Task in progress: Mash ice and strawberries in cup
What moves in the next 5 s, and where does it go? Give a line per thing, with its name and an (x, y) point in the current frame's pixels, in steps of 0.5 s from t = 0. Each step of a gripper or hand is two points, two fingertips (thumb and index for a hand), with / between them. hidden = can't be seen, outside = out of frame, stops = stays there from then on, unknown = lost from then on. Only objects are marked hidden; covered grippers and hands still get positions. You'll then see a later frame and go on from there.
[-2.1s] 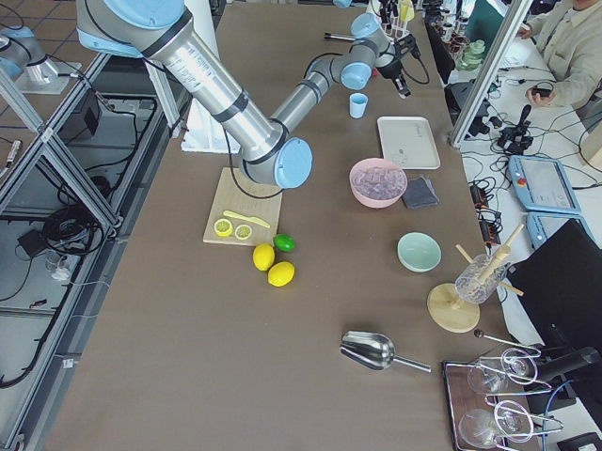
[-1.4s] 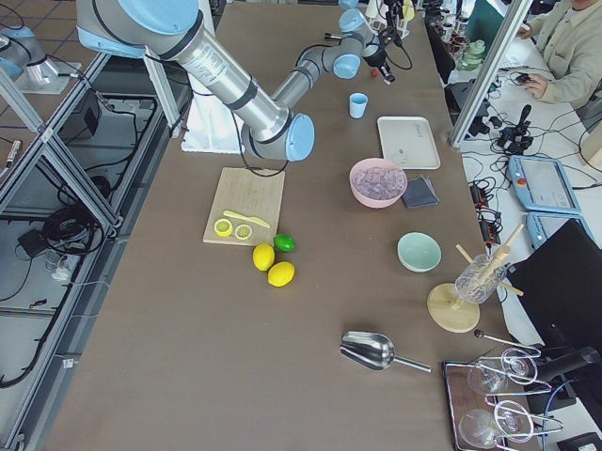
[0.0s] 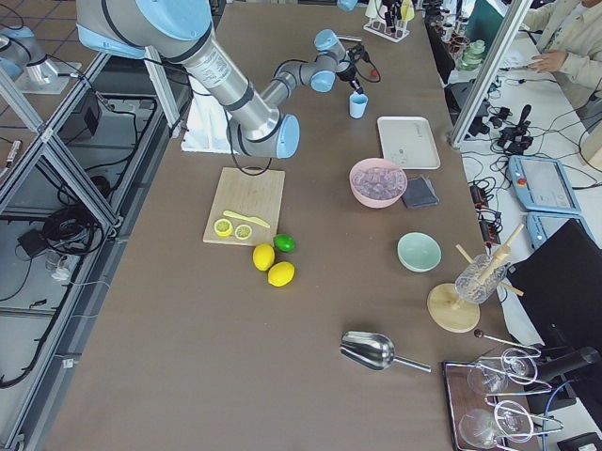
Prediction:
hand on the right: (538, 56)/(528, 64) (526, 60)/(517, 67) (515, 64)/(506, 71) (503, 69)/(496, 74) (503, 68)/(495, 74) (503, 68)/(495, 74) (504, 68)/(495, 74) (504, 68)/(495, 74) (504, 68)/(496, 74) (504, 69)/(496, 74) outside
robot's left gripper: (400, 21)/(394, 32) (400, 21)/(394, 32) (399, 21)/(394, 33) (400, 20)/(394, 32) (400, 20)/(396, 31) (397, 29)/(394, 39) (390, 44)/(385, 53) (383, 52)/(375, 60) (378, 58)/(367, 66) (379, 64)/(368, 71) (379, 68)/(369, 75)
robot's right gripper: (358, 90)/(361, 94) (359, 88)/(362, 91) (361, 82)/(369, 92) (378, 84)/(389, 97) (396, 95)/(407, 112) (410, 121)/(422, 142) (419, 154)/(431, 178) (411, 182)/(425, 207) (405, 189)/(419, 214) (403, 192)/(416, 218) (401, 196)/(414, 221)

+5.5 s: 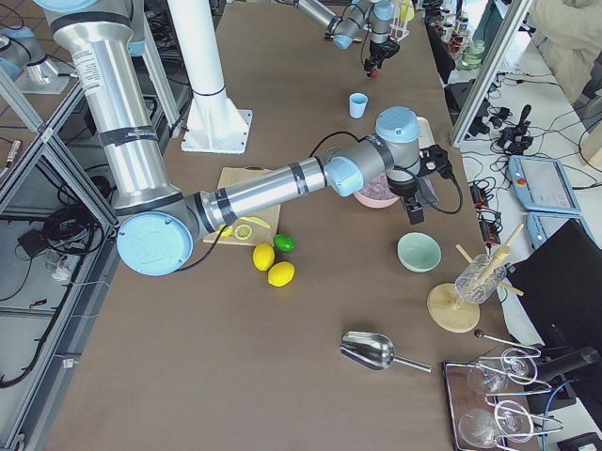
red strawberry: (374, 72) (374, 72) (378, 70) (388, 64) (391, 64) (384, 74) (376, 82) (366, 90) hidden hidden hidden
hand on the right: outside outside outside outside (512, 43)/(507, 49) (505, 57)/(499, 64) (502, 62)/(496, 70) (503, 59)/(497, 66) (509, 60)/(502, 68) (516, 63)/(507, 72) (513, 64)/(505, 72)
robot's left gripper: (378, 69)/(368, 76) (376, 71)/(370, 76) (377, 71)/(373, 74) (389, 64)/(385, 67) (395, 61)/(392, 64) (386, 74)/(382, 77) (373, 88)/(369, 90) (363, 94)/(359, 96) (362, 95)/(358, 97) (368, 87)/(357, 92) (384, 60)/(376, 67)

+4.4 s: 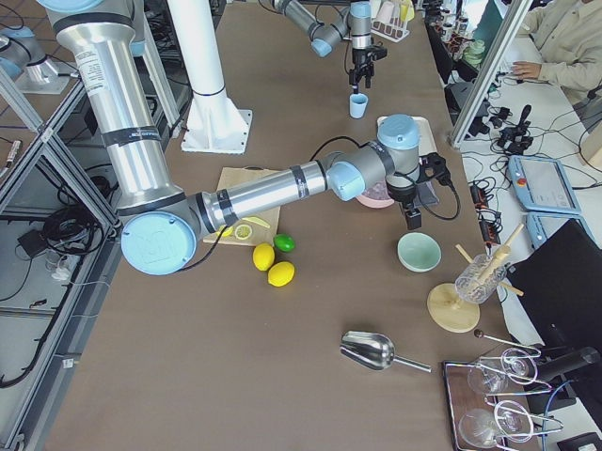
hand on the left: outside outside outside (501, 17)/(494, 13) outside outside outside outside outside outside (498, 36)/(489, 34)
robot's left gripper: (366, 90)/(356, 95) (381, 68)/(371, 74) (389, 38)/(384, 45) (384, 15)/(385, 24) (367, 9)/(370, 17) (357, 16)/(359, 25) (353, 28)/(353, 36) (351, 31)/(350, 40) (355, 32)/(354, 40) (359, 33)/(359, 40) (360, 35)/(359, 42)
robot's right gripper: (399, 203)/(412, 228) (399, 203)/(411, 228) (399, 200)/(412, 225) (403, 188)/(417, 213) (401, 172)/(416, 195) (397, 165)/(413, 188) (394, 166)/(410, 189) stops

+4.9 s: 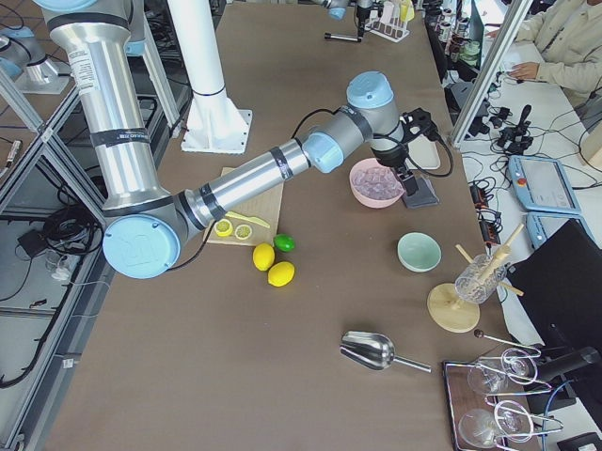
steel muddler with black tip: (343, 38) (343, 38) (344, 37) (347, 37) (356, 34) (373, 27) (389, 21) (389, 29) (381, 44) (374, 59) (374, 69)
hand on the left: (495, 37)/(486, 35) (514, 33)/(507, 31) (527, 31)/(521, 28) outside outside outside (516, 44)/(510, 47) (513, 39)/(507, 40) (508, 31)/(502, 29) (504, 23)/(497, 19) (501, 22)/(494, 18)
hand on the right: (515, 66)/(508, 73) (532, 59)/(525, 67) (542, 52)/(536, 60) (539, 46)/(535, 52) (538, 43)/(534, 48) outside outside outside outside (566, 86)/(567, 97) (564, 85)/(565, 96)
robot's left gripper: (360, 34)/(359, 42) (360, 36)/(360, 42) (360, 38)/(360, 42) (364, 38)/(364, 41) (378, 31)/(378, 33) (400, 21)/(399, 23) (416, 8)/(414, 10) (415, 16)/(413, 17) (405, 32)/(401, 33) (392, 50)/(389, 50) (391, 60)/(388, 60)
robot's right gripper: (396, 170)/(411, 193) (396, 169)/(412, 192) (397, 166)/(413, 189) (398, 166)/(414, 189) (399, 164)/(415, 187) (395, 176)/(410, 200) (389, 191)/(401, 216) (387, 199)/(398, 225) (390, 206)/(401, 231) (389, 211)/(399, 238) (390, 211)/(401, 237)

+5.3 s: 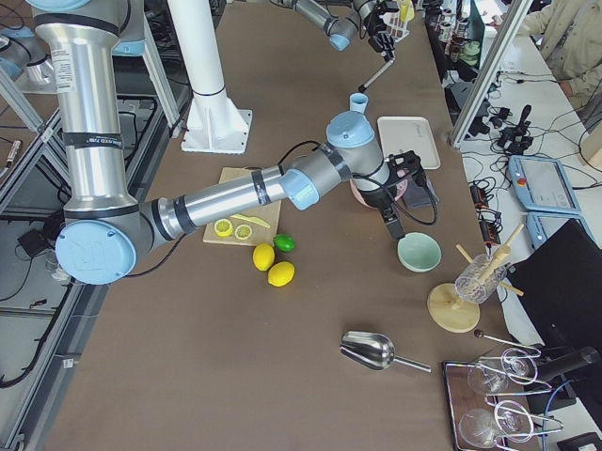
steel muddler with black tip: (377, 75) (378, 67) (379, 59) (376, 57) (373, 61) (373, 67) (372, 73) (372, 78) stops
hand on the left: (499, 23)/(493, 20) (497, 27)/(490, 23) (494, 30)/(487, 27) (491, 28)/(484, 22) (493, 26)/(486, 18) (498, 27)/(493, 24) (494, 31)/(488, 28) (492, 33)/(485, 31) (492, 33)/(485, 31) (492, 33)/(485, 31) (499, 38)/(493, 37)
hand on the right: (562, 85)/(563, 95) outside outside outside outside outside outside outside outside (555, 54)/(551, 63) (540, 54)/(535, 63)
robot's left gripper: (392, 61)/(388, 62) (397, 44)/(393, 44) (395, 39)/(390, 40) (391, 36)/(387, 35) (388, 44)/(383, 42) (388, 51)/(384, 50) (386, 58)/(382, 57) (386, 62)/(382, 62) stops

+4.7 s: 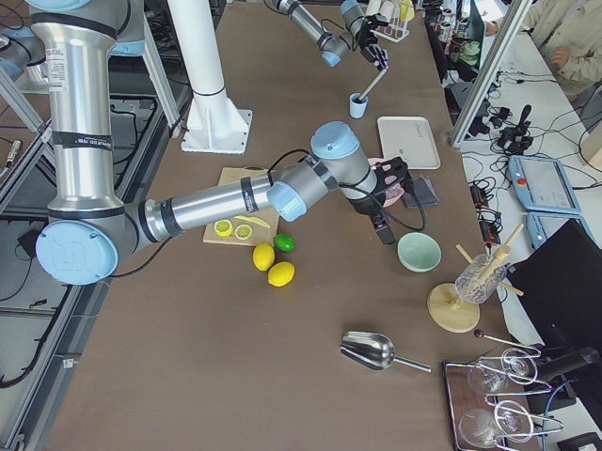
steel muddler with black tip: (372, 86) (373, 81) (375, 77) (373, 79) (371, 83) (378, 69) (387, 52) (392, 36) (378, 28) (364, 23) (351, 23)
hand on the left: (492, 33)/(485, 31) (502, 40)/(496, 40) (513, 47)/(506, 48) (515, 46)/(509, 47) (515, 43)/(510, 44) (515, 44)/(510, 45) (515, 45)/(510, 45) (513, 44)/(508, 45) (499, 37)/(493, 36) (493, 34)/(486, 32) (493, 34)/(486, 32)
hand on the right: (555, 54)/(551, 63) (534, 54)/(528, 63) (513, 54)/(505, 62) (508, 55)/(500, 63) stops
robot's left gripper: (385, 71)/(381, 71) (388, 63)/(384, 63) (390, 58)/(386, 58) (387, 64)/(383, 64) (385, 68)/(381, 68) (384, 70)/(380, 69) (397, 46)/(393, 45) (414, 18)/(412, 18) (403, 10)/(402, 11) (382, 15)/(382, 16) (368, 18)/(368, 20)
robot's right gripper: (381, 215)/(392, 242) (378, 215)/(389, 242) (375, 214)/(386, 240) (376, 213)/(387, 239) (377, 212)/(388, 239) (377, 213)/(388, 240) (379, 210)/(390, 236) (382, 205)/(394, 231) (385, 198)/(398, 224) (384, 188)/(399, 211) (382, 187)/(397, 210)

